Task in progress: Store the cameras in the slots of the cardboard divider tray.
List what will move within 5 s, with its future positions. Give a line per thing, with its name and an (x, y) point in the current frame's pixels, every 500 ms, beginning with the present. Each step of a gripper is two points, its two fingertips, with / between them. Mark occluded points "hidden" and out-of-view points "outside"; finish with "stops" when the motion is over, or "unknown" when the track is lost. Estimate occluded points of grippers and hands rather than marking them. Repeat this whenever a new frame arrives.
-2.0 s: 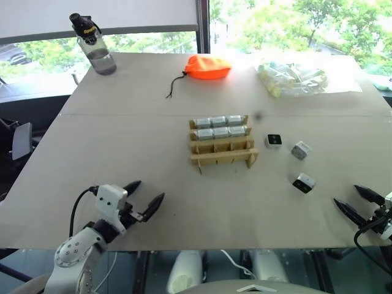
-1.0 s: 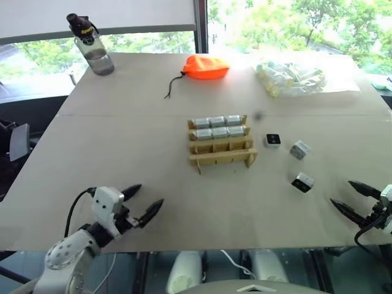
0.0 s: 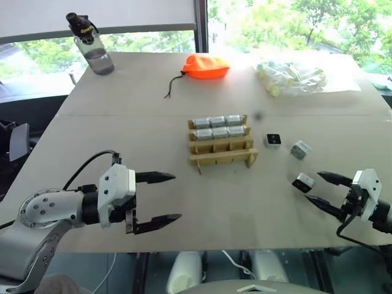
small silver cube camera: (304, 183) (304, 183) (291, 157) (252, 152) (212, 148) (200, 146) (198, 150) (204, 149) (201, 149) stops
small silver cube camera: (301, 150) (301, 150) (298, 149) hidden hidden hidden hidden (302, 149) (296, 147) (297, 147) (292, 145)
small silver cube camera: (274, 141) (274, 141) (270, 140) (269, 140) (268, 140) (268, 140) (266, 140) (271, 140) (268, 139) stops
left gripper: (176, 177)/(182, 215) (171, 179)/(179, 217) (165, 171)/(174, 208) (149, 173)/(164, 206) (133, 174)/(154, 205) (127, 171)/(150, 202) (130, 169)/(153, 200) (148, 159)/(166, 192) (166, 151)/(176, 186) (167, 152)/(176, 187) (165, 155)/(174, 188)
right gripper: (317, 173)/(304, 195) (309, 178)/(304, 187) (297, 154)/(293, 162) (258, 148)/(254, 157) (218, 142)/(216, 153) (206, 140)/(205, 151) (202, 127)/(204, 154) (271, 111)/(260, 135) (307, 139)/(290, 154) (302, 141)/(289, 151) (296, 140)/(290, 146)

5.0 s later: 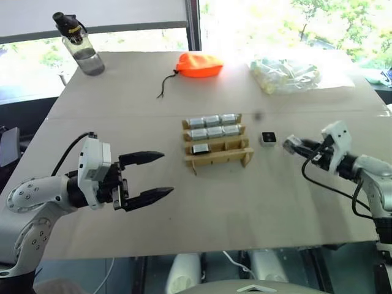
small silver cube camera: (292, 145) (237, 129) (221, 143) (220, 145) (219, 146) (219, 146) (219, 146) (216, 146) (218, 146) stops
small silver cube camera: (268, 139) (270, 140) (268, 139) (268, 139) (268, 139) (268, 139) (268, 139) (265, 138) (264, 126) (253, 129) (248, 131)
left gripper: (165, 155)/(174, 188) (149, 157)/(163, 190) (140, 166)/(159, 198) (140, 164)/(159, 197) (145, 160)/(162, 193) (152, 155)/(167, 189) (159, 150)/(171, 184) (159, 150)/(170, 184) (171, 129)/(182, 162) (212, 112)/(222, 134) (228, 117)/(234, 134)
right gripper: (296, 140)/(290, 146) (239, 123)/(236, 135) (224, 132)/(225, 146) (219, 137)/(222, 149) (235, 137)/(234, 149) (255, 138)/(247, 147) (276, 138)/(260, 144) (272, 136)/(258, 141) (270, 121)/(256, 130) (256, 120)/(250, 136) (249, 121)/(246, 140)

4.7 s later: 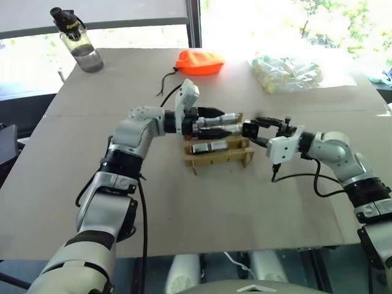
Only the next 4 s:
small silver cube camera: (250, 129) (246, 132) (243, 135) (240, 140) (240, 136) (240, 134) (242, 141) (241, 144) (239, 145)
left gripper: (225, 113)/(233, 133) (230, 119)/(236, 134) (236, 126)/(238, 136) (239, 132)/(241, 140) (239, 129)/(240, 137) (240, 128)/(241, 136) (241, 133)/(243, 144) (238, 132)/(243, 147) (221, 115)/(231, 142)
right gripper: (252, 120)/(248, 138) (247, 122)/(245, 141) (242, 124)/(242, 143) (239, 120)/(241, 148) (273, 140)/(268, 166) (302, 157)/(291, 182) (306, 161)/(297, 188) (307, 158)/(297, 183) (307, 159)/(296, 184)

